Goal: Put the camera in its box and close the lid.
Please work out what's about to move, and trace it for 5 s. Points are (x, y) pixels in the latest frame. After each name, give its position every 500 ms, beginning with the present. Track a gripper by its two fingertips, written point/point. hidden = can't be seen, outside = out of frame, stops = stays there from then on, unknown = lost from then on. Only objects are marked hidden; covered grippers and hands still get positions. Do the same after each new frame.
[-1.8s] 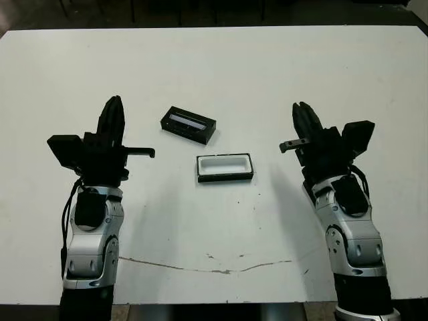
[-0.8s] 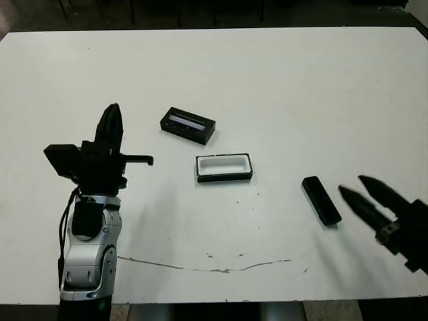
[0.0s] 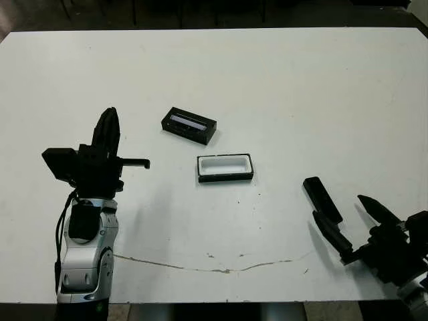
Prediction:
black slim camera: (323, 201) (323, 201) (323, 201) (322, 200) (321, 197) (333, 167) (285, 139) (247, 126) (238, 152) (239, 158) (236, 162)
left gripper: (109, 108)/(114, 107) (110, 111)/(115, 111) (110, 114)/(115, 113) (111, 116)/(115, 115) (112, 118)/(116, 117) (112, 119)/(117, 118) (113, 119)/(118, 117) (114, 118)/(119, 116) stops
right gripper: (314, 211)/(358, 195) (308, 221)/(353, 206) (314, 223)/(351, 214) (315, 212)/(337, 205) (313, 205)/(331, 197) (324, 176)/(342, 168) (283, 149)/(293, 135) (251, 136)/(253, 118) (244, 159)/(242, 140) (245, 166)/(243, 147) (243, 169)/(239, 151)

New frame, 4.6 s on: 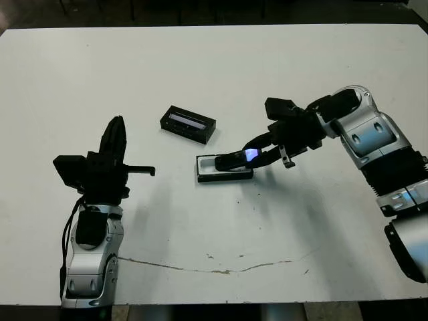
black slim camera: (239, 159) (235, 162) (226, 163) stops
left gripper: (116, 117)/(121, 116) (117, 118)/(122, 116) (119, 120)/(124, 119) (118, 121)/(123, 120) (118, 121)/(123, 120) (118, 121)/(123, 119) (118, 120)/(122, 119) (117, 119)/(122, 118) (114, 110)/(119, 109) (110, 88)/(115, 87) (147, 35)/(152, 41)
right gripper: (245, 167)/(243, 148) (242, 170)/(239, 152) (232, 167)/(231, 148) (226, 158)/(230, 138) (240, 144)/(237, 100) (235, 114)/(256, 70) (232, 124)/(251, 94) (231, 146)/(241, 131) (243, 149)/(247, 143) (274, 125)/(280, 119) (314, 96)/(321, 91)

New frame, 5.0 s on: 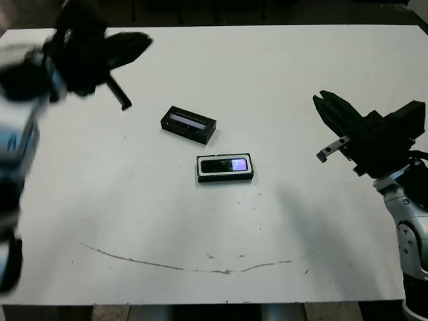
black box lid: (189, 125) (189, 125) (189, 125) (185, 129) (181, 132) (174, 137) (162, 140) (152, 142) (144, 143) (138, 144) (135, 144)
left gripper: (147, 35)/(152, 41) (191, 69)/(195, 78) (195, 102)/(192, 110) (193, 113)/(191, 120) (192, 124)/(190, 129) (188, 132)/(185, 136) (181, 137)/(178, 140) (173, 145)/(170, 149) (163, 155)/(160, 158) (152, 162)/(148, 165) (163, 176)/(160, 180)
right gripper: (314, 96)/(321, 91) (325, 89)/(332, 85) (332, 108)/(339, 104) (334, 116)/(341, 112) (335, 123)/(342, 119) (333, 126)/(340, 123) (326, 124)/(333, 121) (322, 123)/(329, 120) (320, 125)/(326, 121) (316, 128)/(323, 124) (314, 128)/(320, 124)

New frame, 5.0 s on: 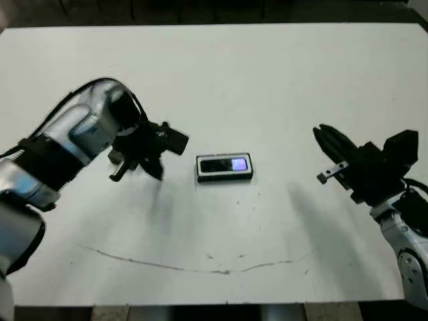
left gripper: (163, 176)/(160, 180) (169, 99)/(174, 103) (117, 120)/(141, 130) (106, 117)/(142, 130) (104, 120)/(147, 130) (106, 128)/(150, 137) (111, 136)/(152, 144) (107, 145)/(148, 153) (104, 150)/(144, 158) (106, 146)/(145, 154) (112, 143)/(144, 151)
right gripper: (314, 128)/(320, 124) (308, 129)/(314, 126) (301, 131)/(308, 128) (299, 129)/(306, 127) (299, 129)/(305, 126) (298, 130)/(304, 127) (298, 131)/(304, 128) (298, 133)/(304, 130) (298, 135)/(304, 132) (300, 137)/(307, 134) (301, 137)/(308, 134)

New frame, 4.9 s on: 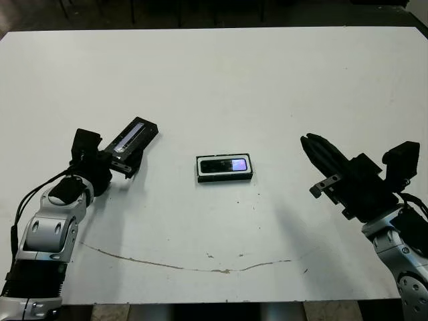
black box lid: (131, 142) (137, 140) (156, 131) (174, 127) (188, 141) (194, 152) (207, 158) (221, 162) (229, 164) stops
left gripper: (110, 144)/(143, 150) (116, 142)/(145, 152) (133, 131)/(159, 148) (151, 124)/(174, 147) (165, 135)/(184, 158) (173, 144)/(188, 169) (186, 149)/(199, 176) (201, 152)/(212, 181) (211, 152)/(219, 182) stops
right gripper: (301, 136)/(308, 134) (302, 138)/(308, 136) (306, 143)/(312, 140) (310, 145)/(316, 143) (310, 145)/(316, 142) (310, 145)/(316, 142) (311, 145)/(317, 142) (312, 146)/(318, 142) (315, 144)/(321, 142) stops

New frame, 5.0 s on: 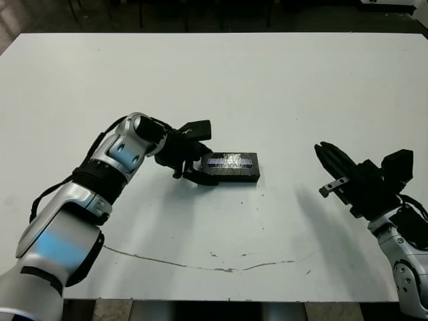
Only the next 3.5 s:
left gripper: (213, 152)/(218, 183) (209, 152)/(210, 191) (165, 148)/(166, 190) (185, 137)/(190, 163) (206, 127)/(215, 136) (204, 121)/(213, 123) (187, 117)/(194, 119) (169, 113)/(175, 115)
right gripper: (315, 144)/(321, 142) (314, 142)/(320, 140) (314, 142)/(320, 139) (313, 141)/(319, 139) (313, 141)/(319, 138) (311, 138)/(317, 135) (308, 134)/(314, 132) (305, 131)/(311, 128)

